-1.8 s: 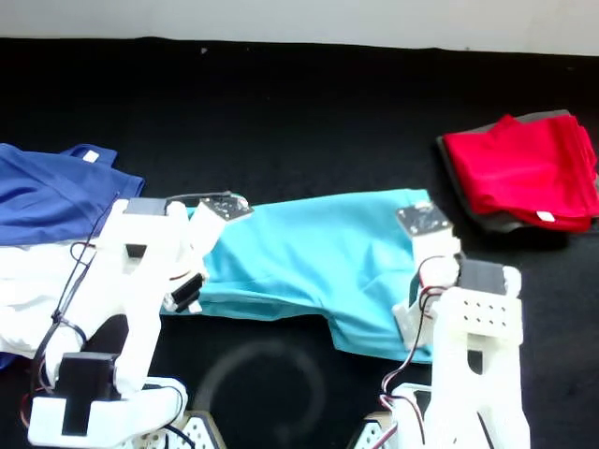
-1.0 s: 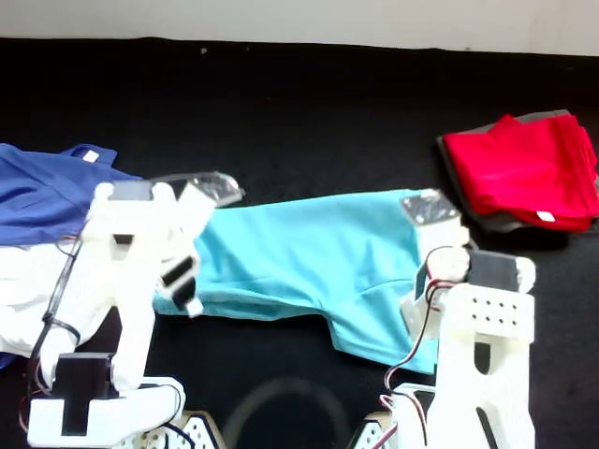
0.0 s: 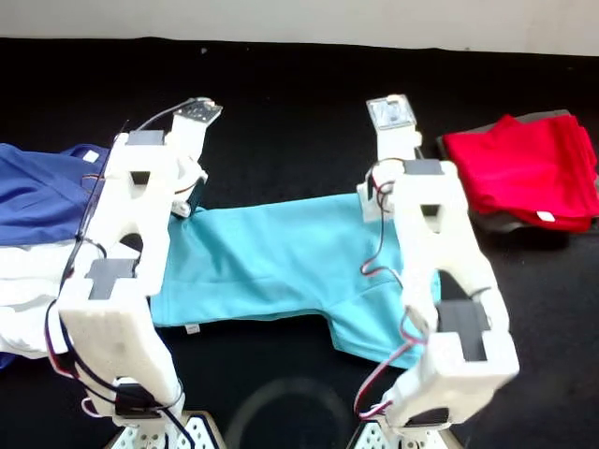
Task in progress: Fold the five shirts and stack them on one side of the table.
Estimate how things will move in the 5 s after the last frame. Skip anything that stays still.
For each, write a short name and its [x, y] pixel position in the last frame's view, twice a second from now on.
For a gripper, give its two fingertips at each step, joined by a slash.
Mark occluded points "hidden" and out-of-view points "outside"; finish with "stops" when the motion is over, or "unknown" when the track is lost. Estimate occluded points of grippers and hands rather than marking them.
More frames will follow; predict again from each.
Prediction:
left gripper: [176, 210]/[187, 215] [168, 203]/[178, 206] [162, 198]/[172, 200] [170, 204]/[179, 206] [175, 223]/[187, 226] [179, 245]/[195, 250] [180, 264]/[197, 269] [177, 278]/[190, 282] [174, 289]/[185, 293] stops
right gripper: [376, 217]/[402, 214] [394, 202]/[412, 201] [409, 193]/[420, 193] [410, 208]/[423, 208] [407, 234]/[425, 233] [403, 263]/[426, 260] [396, 293]/[421, 287] [383, 325]/[407, 315] [374, 350]/[394, 338] [375, 351]/[390, 343] [376, 353]/[385, 348]

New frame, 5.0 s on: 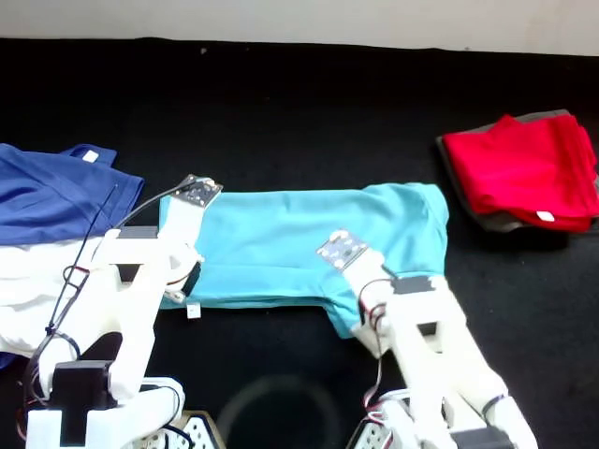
turquoise shirt: [310, 254] [304, 249] [301, 246] [298, 243] [296, 241] [296, 241] [296, 240] [296, 240] [296, 240] [288, 241] [271, 241]
left gripper: [174, 289]/[185, 293] [174, 289]/[185, 293] [174, 289]/[185, 293] [174, 289]/[185, 293] [172, 284]/[185, 287] [169, 272]/[183, 276] [162, 254]/[180, 258] [153, 243]/[178, 245] [156, 250]/[180, 254] [154, 247]/[172, 250] [138, 240]/[148, 241]
right gripper: [376, 353]/[385, 348] [386, 309]/[394, 305] [386, 274]/[394, 271] [386, 240]/[394, 237] [393, 215]/[403, 213] [410, 200]/[423, 200] [422, 191]/[439, 192] [417, 210]/[437, 208] [416, 249]/[441, 244] [426, 294]/[452, 291] [431, 332]/[457, 332]

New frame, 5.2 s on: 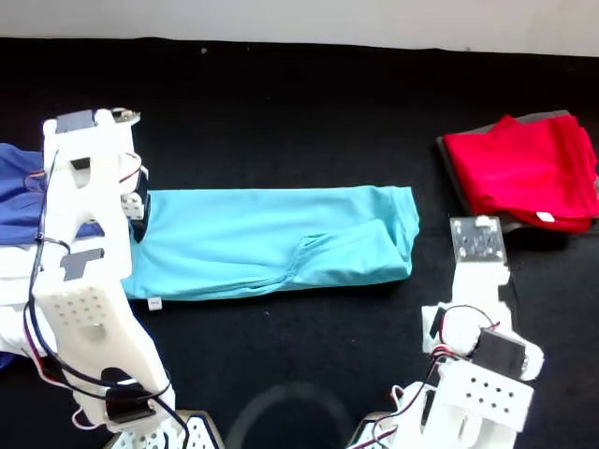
turquoise shirt: [265, 241] [295, 240] [325, 238] [344, 237] [345, 236] [345, 235] [343, 235] [345, 235] stops
left gripper: [133, 238]/[139, 239] [226, 234]/[232, 237] [319, 231]/[324, 236] [377, 226]/[382, 232] [383, 219]/[388, 224] [328, 203]/[335, 207] [378, 256]/[384, 262] [344, 229]/[351, 234] [377, 257]/[383, 263] [372, 256]/[378, 261] [341, 235]/[348, 239]
right gripper: [432, 344]/[459, 346] [432, 350]/[457, 353] [431, 356]/[456, 360] stops

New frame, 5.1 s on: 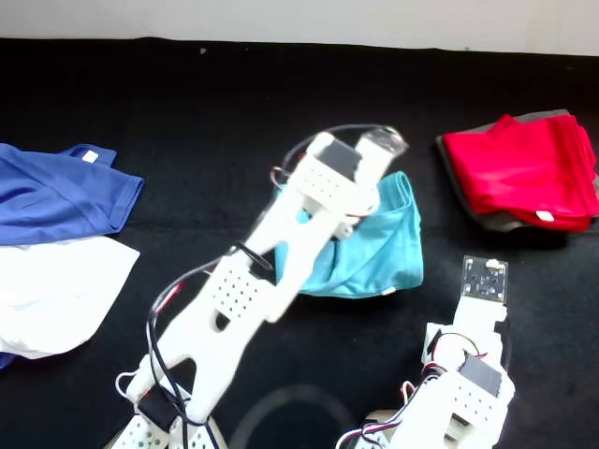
turquoise shirt: [348, 238] [352, 241] [352, 242] [352, 242] [352, 242] [352, 242] [352, 242] [352, 240] [409, 213] [465, 186] [522, 159]
left gripper: [335, 231]/[342, 235] [399, 284]/[408, 293] [390, 266]/[403, 276] [343, 227]/[356, 233] [312, 206]/[326, 212] [215, 199]/[230, 202] [169, 199]/[184, 201] [156, 195]/[171, 195] stops
right gripper: [431, 360]/[455, 365] [431, 360]/[455, 365] [431, 360]/[455, 365] [440, 353]/[465, 358] [440, 293]/[466, 297] [402, 214]/[432, 217] [386, 213]/[416, 215] [384, 213]/[402, 215] [442, 186]/[457, 189] [500, 160]/[511, 163] [558, 133]/[565, 137]

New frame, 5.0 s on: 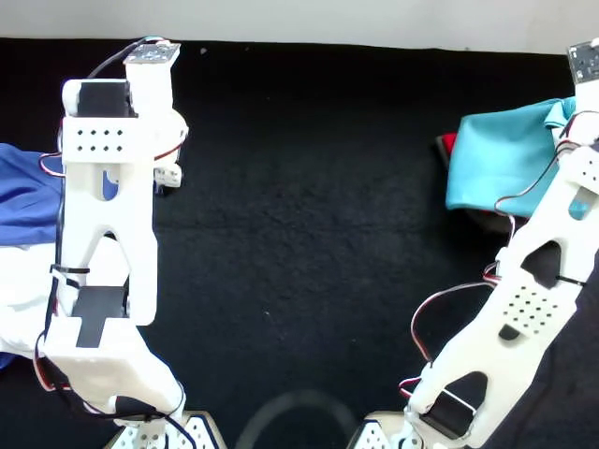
dark blue shirt: [54, 201] [54, 201] [54, 201] [54, 201] [54, 201] [54, 201] [54, 201] [54, 201] [54, 201] [72, 185] [102, 157]
white shirt: [56, 292] [56, 292] [56, 292] [56, 292] [56, 292] [56, 292] [56, 292] [56, 292] [56, 292] [77, 277] [111, 253]
left gripper: [156, 194]/[171, 195] [141, 191]/[156, 191] [125, 189]/[141, 188] [114, 196]/[131, 195] [108, 202]/[127, 200] [86, 218]/[107, 215] [39, 251]/[65, 246] [25, 255]/[51, 249] [58, 213]/[81, 208] [88, 166]/[106, 163] [117, 116]/[129, 115]
right gripper: [558, 133]/[565, 137] [556, 135]/[567, 139] [555, 137]/[570, 142] [550, 146]/[571, 152] [570, 160]/[587, 167] [573, 162]/[589, 169] [549, 146]/[570, 153] [528, 155]/[552, 162] [509, 202]/[539, 211] [480, 253]/[511, 259] [443, 308]/[474, 308]

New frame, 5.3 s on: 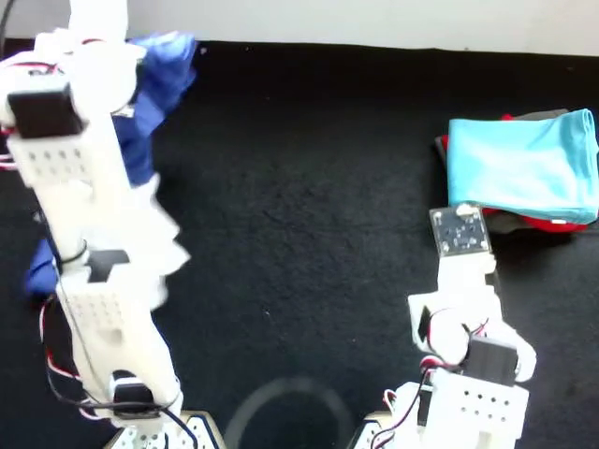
dark blue shirt: [120, 140] [262, 123] [272, 204] [315, 226] [322, 268] [322, 268] [315, 270] [312, 271] [319, 262] [337, 244] [351, 234]
white shirt: [131, 239] [264, 241] [270, 269] [270, 267] [270, 266] [268, 266] [206, 246] [116, 239] [38, 247] [42, 249] [45, 254]
left gripper: [134, 86]/[142, 86] [220, 81]/[228, 86] [254, 147]/[261, 152] [324, 193]/[334, 199] [230, 166]/[259, 170] [204, 257]/[230, 270] [136, 231]/[151, 237] [95, 215]/[103, 217] outside outside [105, 196]/[133, 196]
right gripper: [421, 340]/[451, 338] [420, 350]/[448, 348] [420, 350]/[448, 348] [420, 350]/[448, 348] [421, 348]/[449, 346] [388, 316]/[419, 307] [360, 304]/[386, 295] [342, 290]/[359, 283] [356, 246]/[365, 243] [405, 189]/[414, 188] [444, 178]/[453, 178]

